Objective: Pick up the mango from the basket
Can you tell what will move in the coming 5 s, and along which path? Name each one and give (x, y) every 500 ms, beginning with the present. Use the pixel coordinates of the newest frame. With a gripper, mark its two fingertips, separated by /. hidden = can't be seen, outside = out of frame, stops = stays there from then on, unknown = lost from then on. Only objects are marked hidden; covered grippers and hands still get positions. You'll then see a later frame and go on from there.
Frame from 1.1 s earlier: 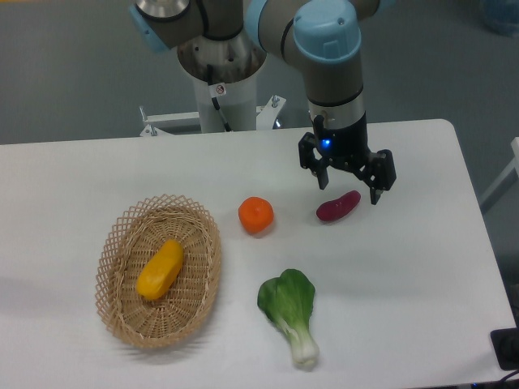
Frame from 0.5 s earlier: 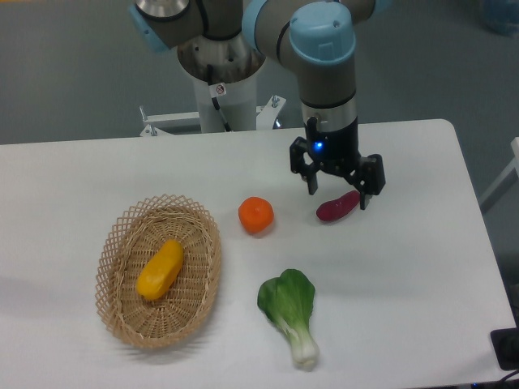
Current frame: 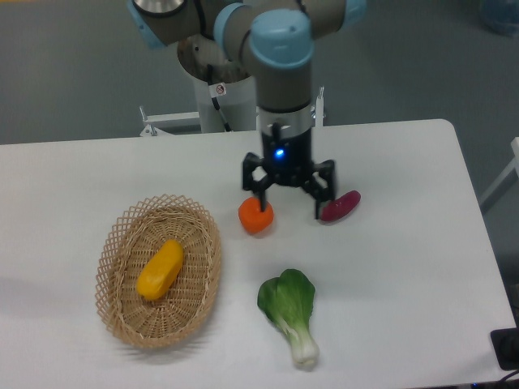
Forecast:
yellow mango: (160, 270) (160, 270) (160, 270) (160, 270) (158, 269) (155, 269) (179, 267) (232, 258) (285, 250) (345, 227) (375, 216)
gripper: (318, 213)/(268, 209) (236, 246)/(190, 236) (204, 262)/(161, 248) (185, 272)/(144, 257) (173, 278)/(134, 262) (163, 279)/(136, 270) (161, 278)/(143, 273) (203, 277)/(183, 273) (297, 256)/(275, 251) (373, 224)/(353, 217) (385, 224)/(365, 216)

